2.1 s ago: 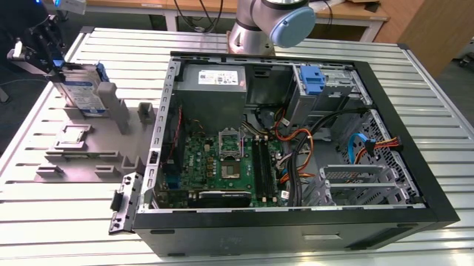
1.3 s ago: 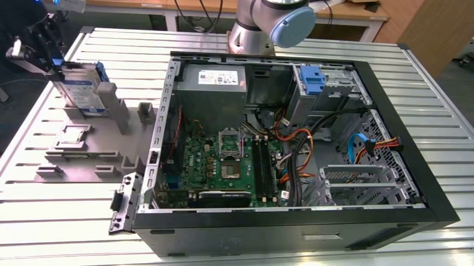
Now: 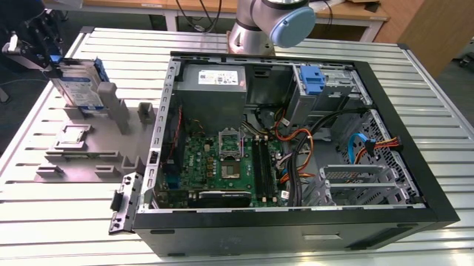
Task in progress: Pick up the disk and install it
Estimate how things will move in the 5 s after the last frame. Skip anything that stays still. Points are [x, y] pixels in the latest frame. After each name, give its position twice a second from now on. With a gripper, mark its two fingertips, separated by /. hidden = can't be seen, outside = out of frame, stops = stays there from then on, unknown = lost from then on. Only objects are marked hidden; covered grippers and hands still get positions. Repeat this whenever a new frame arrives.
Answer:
hard drive in blue caddy: [82, 84] [82, 83] [81, 82] [80, 80] [79, 79] [79, 77] stops
black robot gripper: [57, 75]/[60, 69] [56, 74]/[59, 67] [55, 72]/[58, 66] [54, 71]/[57, 64] [52, 69]/[55, 62] [51, 67]/[54, 60] [51, 66]/[54, 60] [51, 66]/[54, 60] [50, 66]/[53, 59] stops

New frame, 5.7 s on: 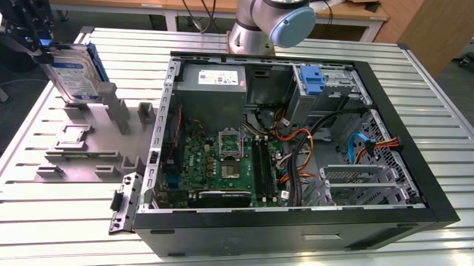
hard drive in blue caddy: [76, 73] [76, 72] [75, 70] [75, 69] [74, 68] [74, 66] [73, 65] stops
black robot gripper: [47, 61]/[50, 55] [46, 60]/[49, 53] [45, 58]/[48, 51] [44, 56]/[47, 50] [43, 55]/[46, 49] [43, 54]/[46, 47] [42, 52]/[45, 45] [41, 50]/[44, 44] stops

